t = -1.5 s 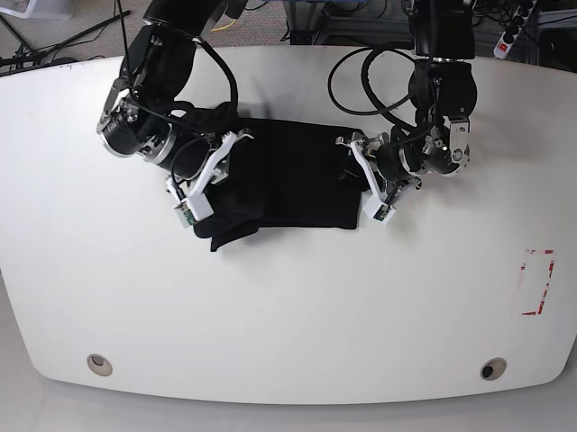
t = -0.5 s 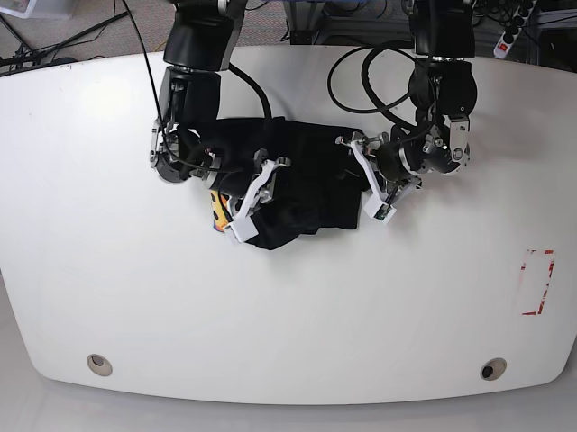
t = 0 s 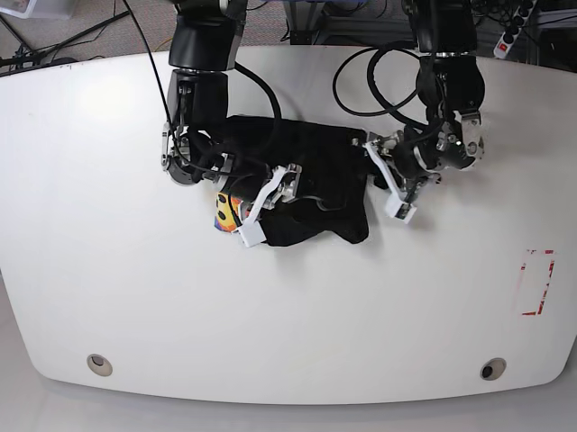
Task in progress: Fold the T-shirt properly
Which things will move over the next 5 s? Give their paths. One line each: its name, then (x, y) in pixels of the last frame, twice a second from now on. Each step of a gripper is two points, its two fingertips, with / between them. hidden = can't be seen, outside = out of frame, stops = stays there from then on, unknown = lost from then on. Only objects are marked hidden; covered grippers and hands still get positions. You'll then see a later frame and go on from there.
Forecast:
black T-shirt with colorful print: (294, 180) (300, 182) (305, 185) (311, 187) (314, 186) (317, 184) (320, 183) (324, 197) (351, 200) (354, 200) (360, 204)
robot's left gripper: (371, 187)/(351, 178) (447, 204)/(424, 196) (467, 188)/(444, 180) (470, 187)/(447, 178) (412, 192)/(390, 176) (357, 184)/(337, 165) (379, 174)/(362, 156) (390, 216)/(374, 198) (418, 254)/(401, 234) (428, 226)/(409, 207) (423, 205)/(402, 187)
robot's right gripper: (337, 208)/(313, 217) (308, 204)/(278, 220) (325, 157)/(296, 178) (396, 146)/(378, 168) (277, 214)/(259, 224) (228, 234)/(220, 236) (250, 215)/(242, 219) (245, 196)/(236, 201) (272, 190)/(263, 198) (329, 158)/(322, 166) (334, 163)/(327, 171)

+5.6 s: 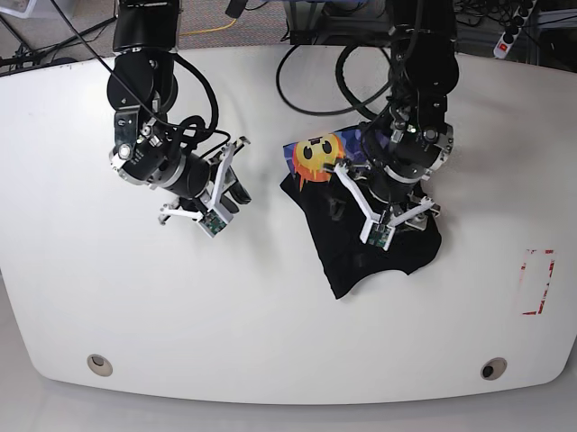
black T-shirt with colorful print: (366, 208) (366, 208) (439, 212) (545, 194) (556, 176) (561, 169) stops
robot's left gripper: (381, 236)/(340, 222) (376, 215)/(335, 212) (452, 210)/(414, 202) (556, 186)/(525, 176) outside/(568, 165) (552, 228)/(515, 219) (463, 183)/(422, 179) (435, 92)/(390, 82) (432, 19)/(388, 8) outside outside
robot's right gripper: (244, 202)/(235, 209) (215, 206)/(205, 212) (214, 207)/(205, 213) (215, 207)/(205, 213) (215, 208)/(206, 214) (196, 224)/(186, 230) (172, 193)/(162, 197) (165, 111)/(155, 114) (171, 26)/(162, 29) outside outside

